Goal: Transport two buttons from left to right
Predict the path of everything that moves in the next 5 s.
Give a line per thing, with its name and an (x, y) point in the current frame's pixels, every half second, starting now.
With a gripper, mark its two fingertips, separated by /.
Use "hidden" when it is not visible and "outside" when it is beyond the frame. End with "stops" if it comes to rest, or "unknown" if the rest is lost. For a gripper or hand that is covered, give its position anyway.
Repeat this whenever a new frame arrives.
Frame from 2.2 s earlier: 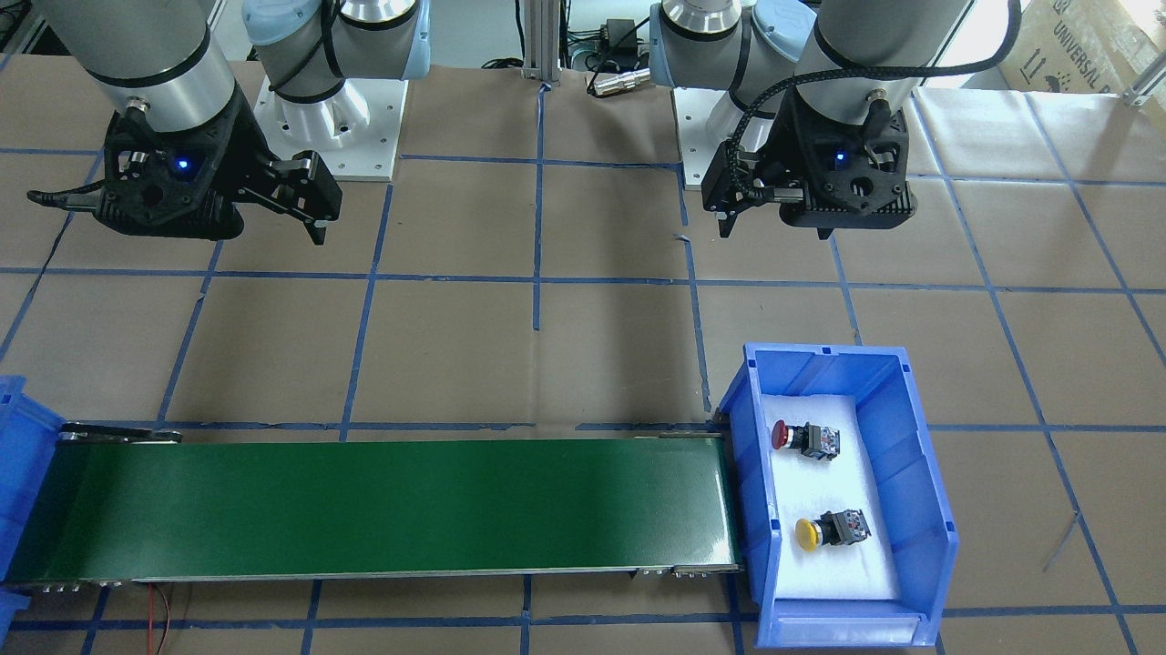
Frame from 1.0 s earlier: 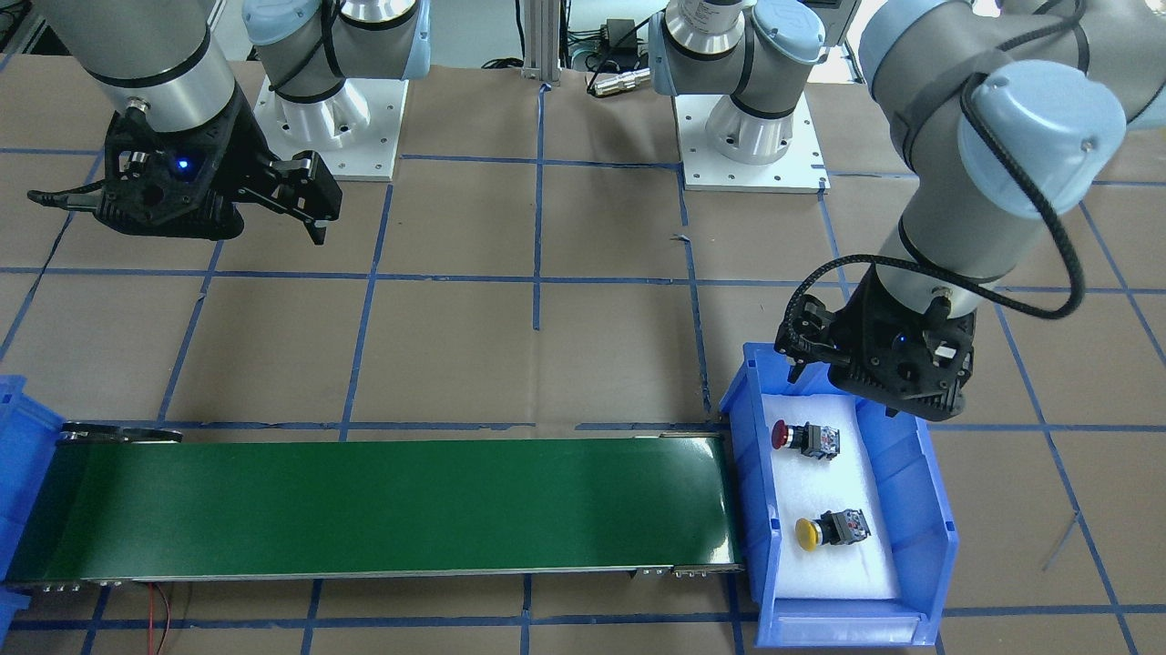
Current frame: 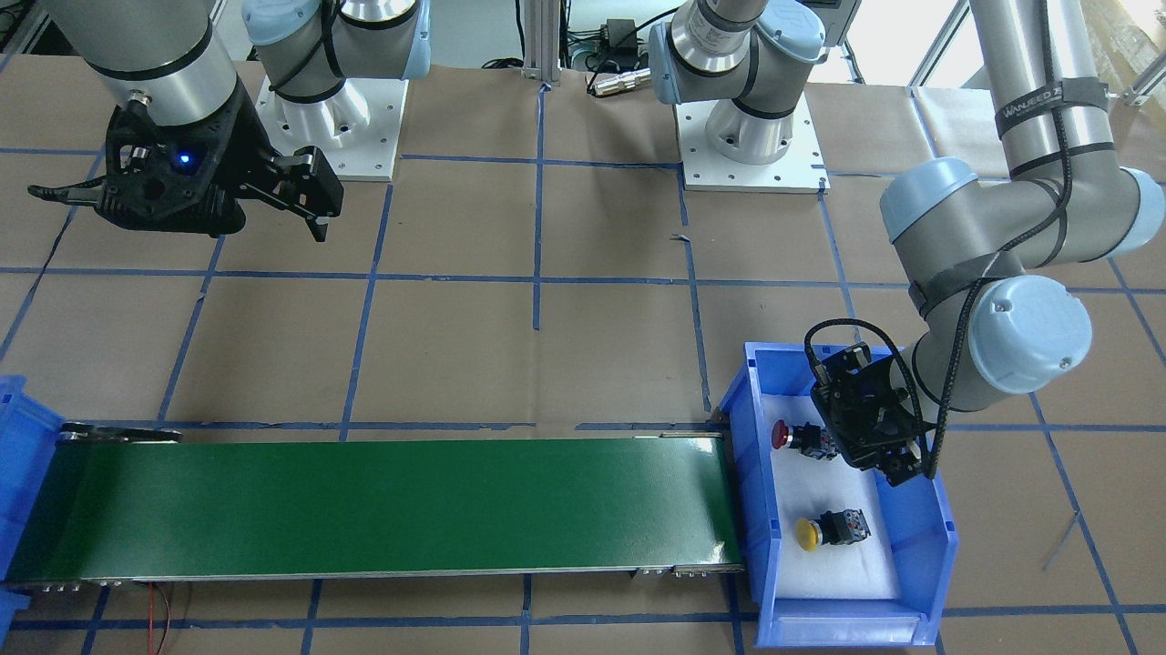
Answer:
red push button: (807, 438) (807, 438) (806, 437) (814, 450) (805, 478) (758, 508) (668, 517) (616, 508) (588, 502) (576, 500) (566, 500)
robot's left gripper: (863, 461)/(826, 395) (840, 473)/(814, 409) (825, 471)/(802, 412) (818, 467)/(804, 431) (859, 501)/(827, 467) (801, 515)/(757, 494) (682, 501)/(640, 501) (620, 489)/(581, 493) (638, 487)/(573, 495) (754, 513)/(673, 513) (890, 544)/(806, 502)

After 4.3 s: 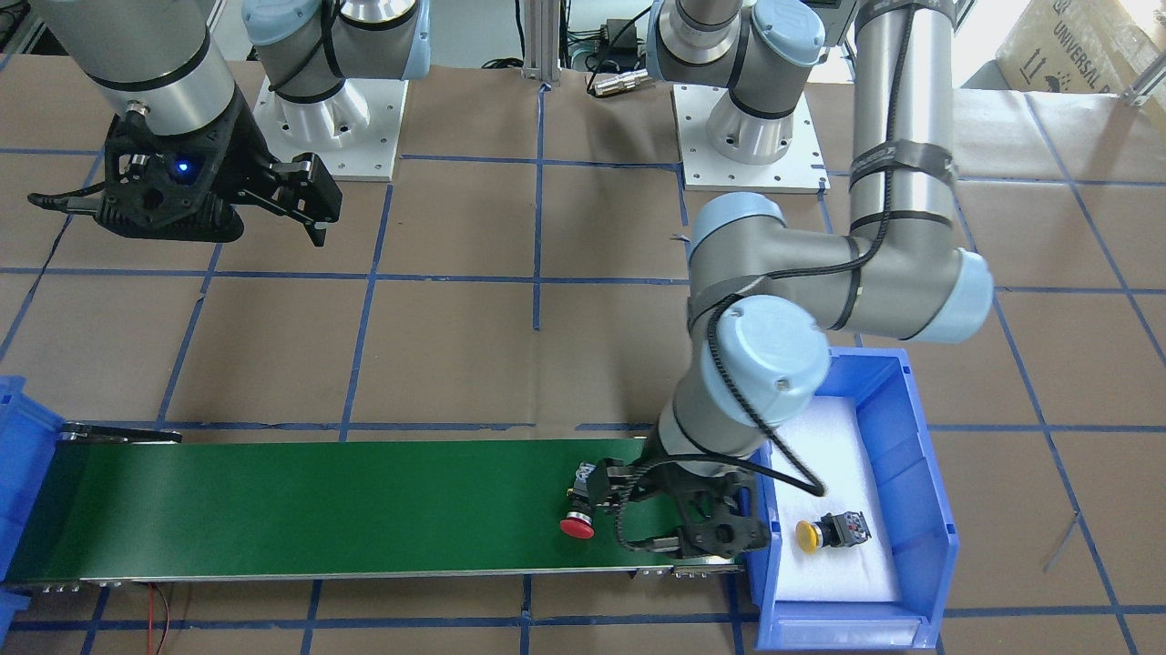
red push button: (581, 500) (571, 500) (560, 500) (549, 501) (538, 501) (527, 502) (517, 502) (506, 502) (495, 503) (483, 503) (471, 504)
yellow push button: (833, 529) (833, 529) (833, 529) (835, 530) (844, 534) (854, 538) (789, 526) (699, 510) (652, 504) (641, 506) (631, 509)
robot's left gripper: (682, 495)/(606, 503) (843, 530)/(757, 508) (903, 555)/(832, 494) (853, 555)/(812, 488) (839, 558)/(805, 496) (850, 548)/(825, 518) (882, 519)/(844, 504) (722, 486)/(685, 481) (664, 504)/(631, 507) (686, 488)/(617, 497) (734, 433)/(654, 444)

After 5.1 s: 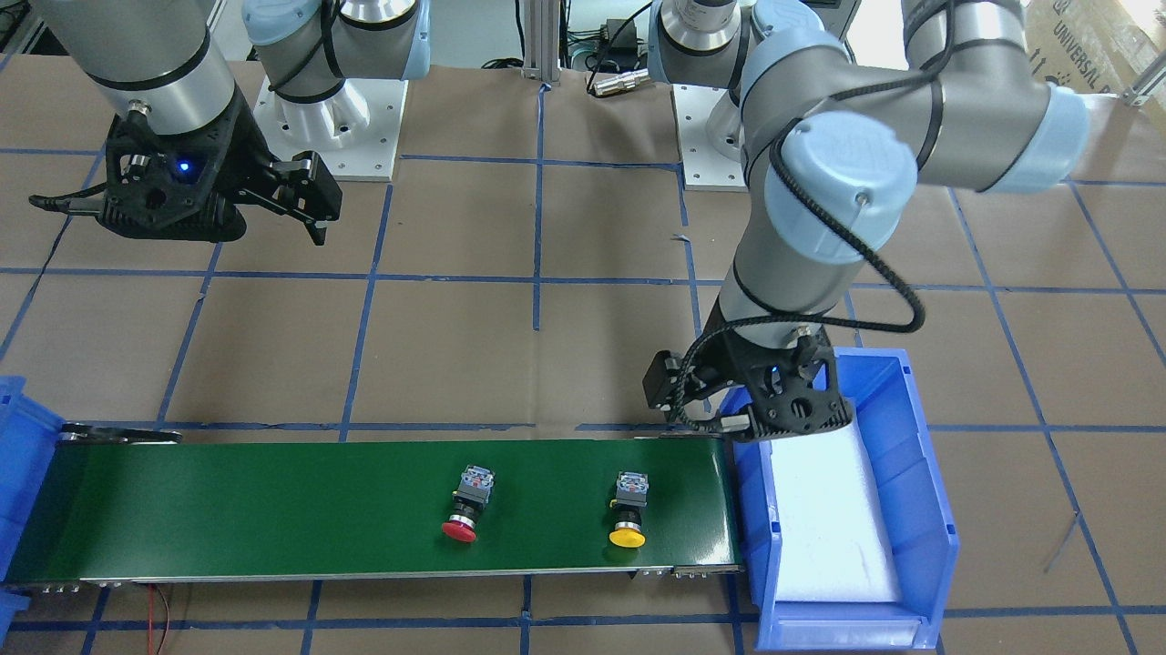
red push button: (468, 504) (456, 504) (444, 504) (433, 504) (422, 504) (410, 504) (400, 504) (389, 505) (377, 506) (365, 506) (354, 507)
yellow push button: (629, 509) (617, 509) (605, 509) (593, 509) (583, 509) (572, 509) (561, 511) (550, 511) (539, 511) (528, 511) (516, 511)
robot's left gripper: (751, 403)/(669, 415) (791, 290)/(705, 297) (799, 252)/(718, 256) (815, 257)/(734, 262) stops
robot's right gripper: (320, 238)/(224, 236) (313, 242)/(216, 239) (308, 252)/(211, 252) (313, 263)/(217, 263) (313, 305)/(220, 302) (337, 354)/(245, 351) (345, 381)/(255, 380) (364, 430)/(280, 427) (387, 452)/(308, 446) (395, 465)/(320, 457) (396, 473)/(324, 456)

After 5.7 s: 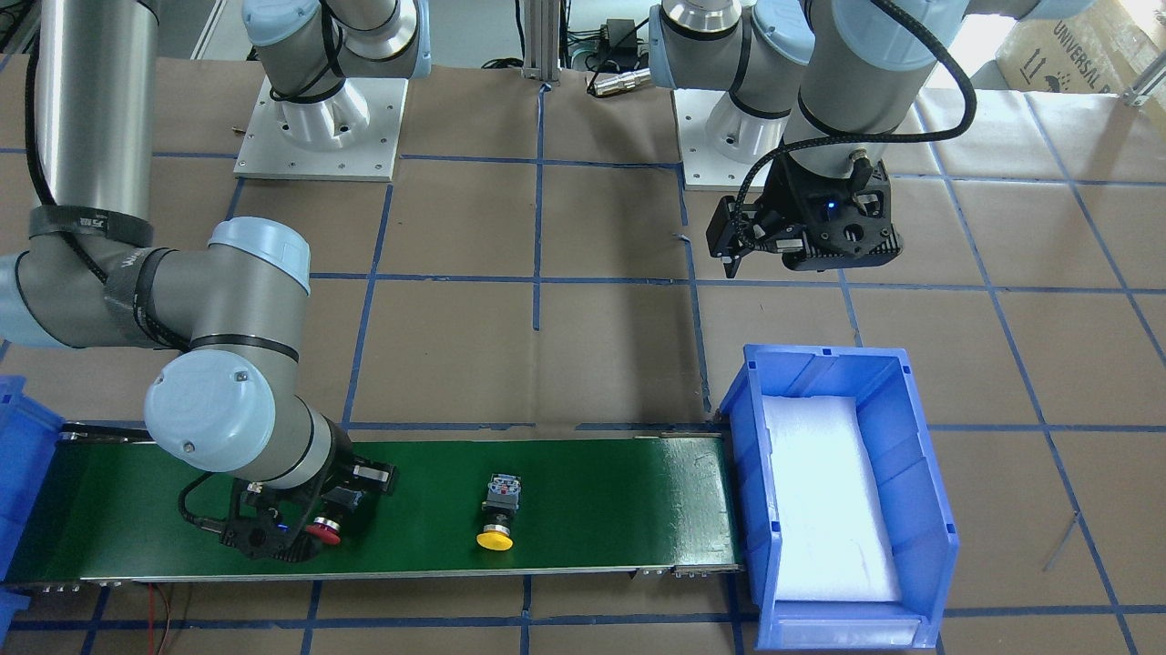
red push button: (335, 508) (205, 503) (74, 499) hidden hidden hidden hidden hidden hidden hidden hidden
yellow push button: (499, 511) (487, 512) (474, 513) (461, 513) (449, 513) (436, 513) (424, 513) (411, 514) (399, 514) (386, 515) (374, 515)
robot's right gripper: (389, 486)/(328, 471) (345, 490)/(313, 483) (195, 472)/(158, 468) outside outside outside outside outside outside (98, 489)/(12, 511) (289, 473)/(210, 488)

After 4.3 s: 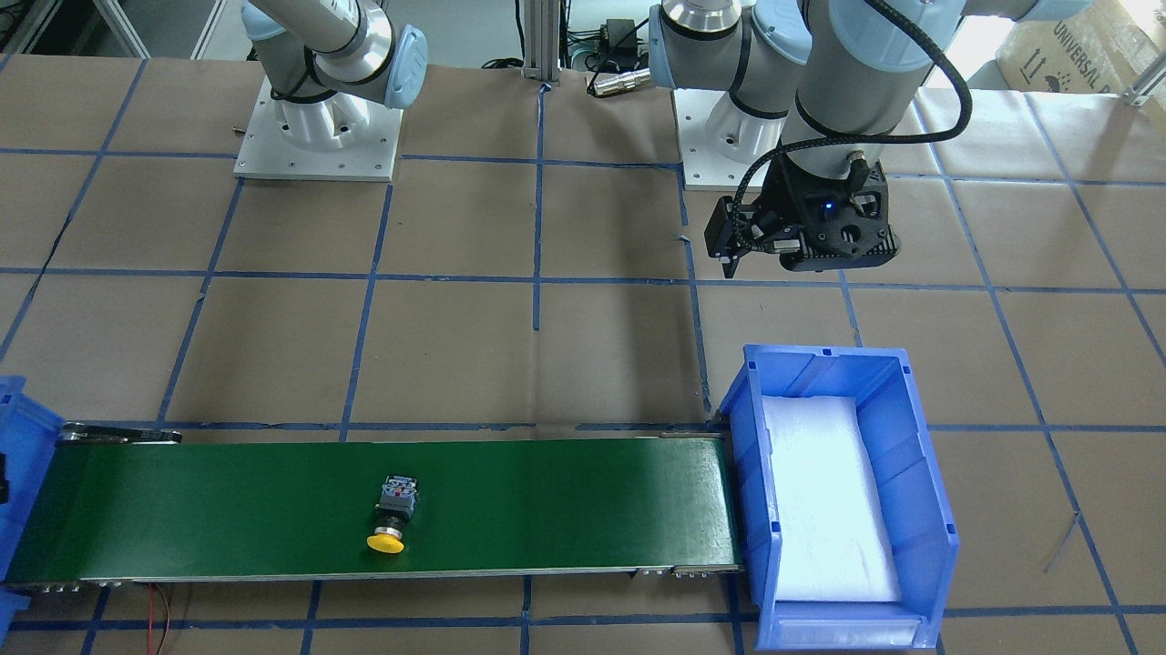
yellow push button: (392, 515) (379, 515) (367, 515) (351, 516) (335, 518) (302, 517) (250, 515) hidden hidden hidden hidden
robot's right gripper: (4, 498)/outside (220, 478)/(141, 496) (344, 471)/(268, 481) (388, 491)/(315, 494) (370, 504)/(303, 501) (335, 504)/(299, 501) (188, 493)/(146, 493) outside outside outside outside

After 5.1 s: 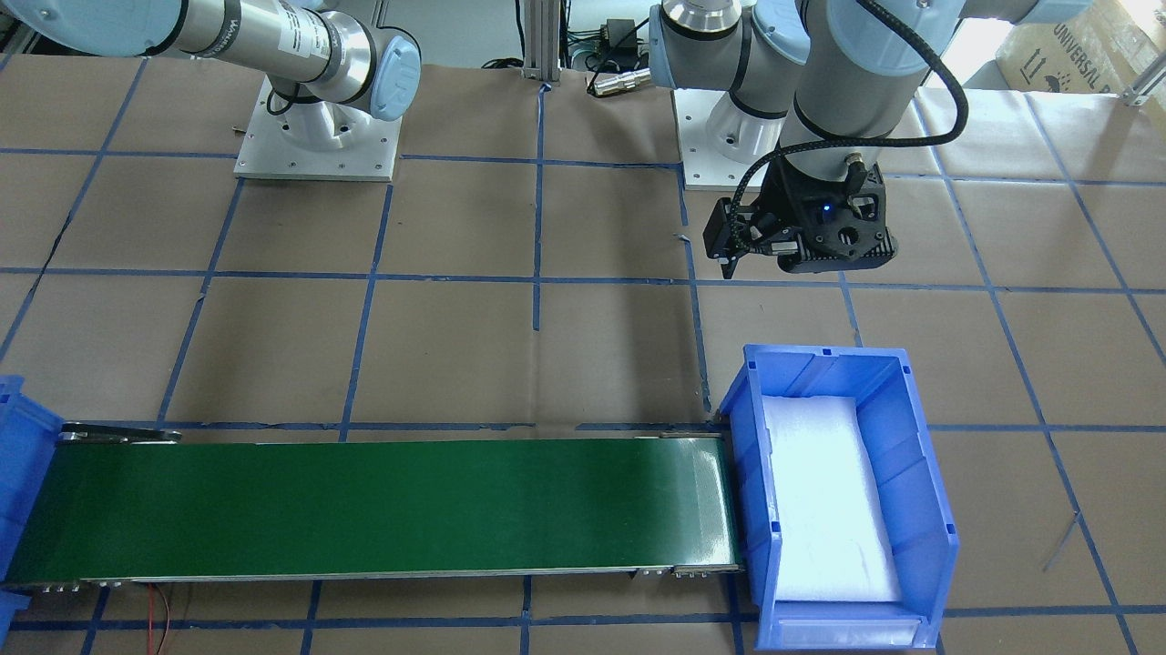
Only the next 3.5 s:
robot's right gripper: outside outside outside outside outside (110, 352)/outside (349, 224)/(241, 240) (341, 259)/(241, 255)

